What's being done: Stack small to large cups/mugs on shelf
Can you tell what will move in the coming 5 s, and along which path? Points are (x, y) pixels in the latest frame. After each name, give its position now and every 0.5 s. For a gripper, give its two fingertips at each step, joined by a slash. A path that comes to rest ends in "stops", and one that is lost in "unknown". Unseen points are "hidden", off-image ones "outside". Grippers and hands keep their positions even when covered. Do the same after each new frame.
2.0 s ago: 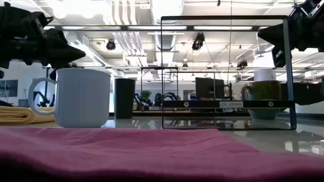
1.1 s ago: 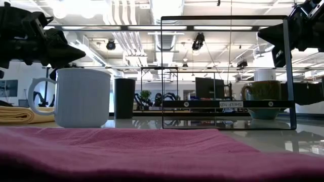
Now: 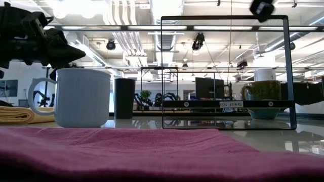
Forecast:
green and brown glazed mug: (263, 99) (263, 99) (263, 99) (263, 99) (263, 99) (263, 99) (261, 99) (263, 84) (239, 55) (215, 56) (196, 77)
robot's right gripper: outside (179, 19)/(179, 19) (204, 12)/(204, 13) (252, 41)/(260, 42) (268, 79)/(279, 80) (266, 96)/(275, 94) (269, 100)/(275, 100) (275, 92)/(276, 92) (250, 50)/(251, 51) (217, 66)/(218, 67) (211, 79)/(213, 79)

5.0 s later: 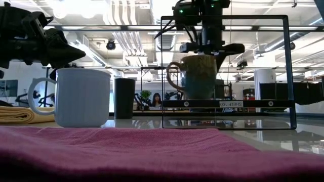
robot's left gripper: (83, 56)/(83, 56) (83, 56)/(83, 56) (83, 56)/(83, 56) (84, 54)/(84, 54) (89, 38)/(89, 38) (91, 31)/(91, 30) (79, 1)/(79, 1) (118, 36)/(118, 36) (118, 39)/(118, 39) (125, 42)/(125, 42) (118, 57)/(118, 57)
robot's right gripper: (211, 79)/(213, 79) (213, 82)/(216, 82) (209, 76)/(218, 76) (219, 58)/(229, 58) (228, 28)/(237, 30) (233, 24)/(240, 26) (224, 29)/(231, 30) (224, 34)/(231, 35) (227, 29)/(234, 30) stops

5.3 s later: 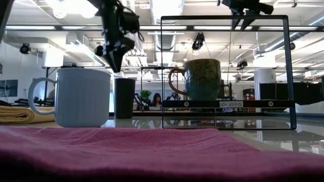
tall dark cup: (124, 98) (124, 98) (124, 98) (133, 85) (153, 57) (173, 58) (184, 67) (186, 70) (188, 74) (190, 78) (192, 81)
robot's left gripper: (118, 72)/(120, 72) (123, 74)/(127, 73) (124, 87)/(127, 86) (128, 84)/(128, 84) (147, 48)/(147, 48) (166, 52)/(166, 52) (175, 60)/(175, 60) (177, 65)/(177, 65) (180, 72)/(180, 72) (182, 71)/(182, 71) (184, 73)/(185, 73)
robot's right gripper: (233, 31)/(240, 31) (235, 32)/(243, 33) (235, 32)/(243, 33) (235, 33)/(243, 34) (242, 38)/(250, 38) (232, 53)/(239, 54) (235, 73)/(240, 75) (212, 70)/(212, 71) (210, 78)/(210, 78) (203, 81)/(203, 81) (203, 83)/(203, 83)

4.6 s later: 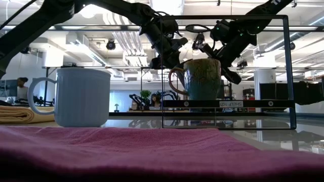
robot's left gripper: (182, 71)/(182, 71) (185, 74)/(186, 73) (185, 73)/(189, 70) (185, 69)/(189, 66) (174, 62)/(177, 59) (137, 63)/(140, 60) (99, 62)/(105, 57) (84, 69)/(88, 63) (86, 77)/(90, 71) (85, 82)/(88, 78) (85, 85)/(86, 83)
robot's right gripper: (202, 82)/(202, 82) (203, 84)/(203, 84) (207, 89)/(207, 89) (205, 88)/(205, 88) (208, 86)/(208, 86) (223, 70)/(224, 71) (231, 67)/(235, 70) (230, 67)/(236, 71) (232, 68)/(238, 72) stops

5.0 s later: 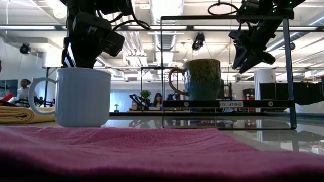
white mug: (78, 98) (98, 73) (150, 55) (172, 57) (194, 59) (216, 62) (215, 64) (213, 68) (211, 75) stops
robot's left gripper: (85, 85)/(86, 83) (101, 67)/(101, 67) (146, 49)/(146, 49) (185, 48)/(185, 48) (199, 48)/(199, 48) (204, 57)/(204, 57) (204, 60)/(204, 60) (206, 60)/(207, 59) (206, 61)/(209, 57) (206, 50)/(210, 46) outside
robot's right gripper: (234, 69)/(239, 73) (238, 71)/(243, 74) (248, 68)/(253, 71) (261, 75)/(262, 76) (257, 64)/(258, 66) (249, 52)/(250, 54) (237, 54)/(238, 56) (236, 64)/(237, 66) (237, 67)/(239, 69) (238, 64)/(239, 67) outside

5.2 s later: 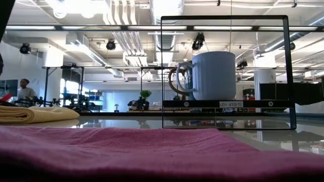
robot's left gripper: outside outside (110, 4)/outside (86, 23)/(84, 17) (82, 57)/(81, 52) (85, 61)/(84, 56) (85, 65)/(85, 60) stops
robot's right gripper: outside outside outside outside (260, 12)/(259, 14) (255, 44)/(254, 45) (255, 47)/(254, 49) stops

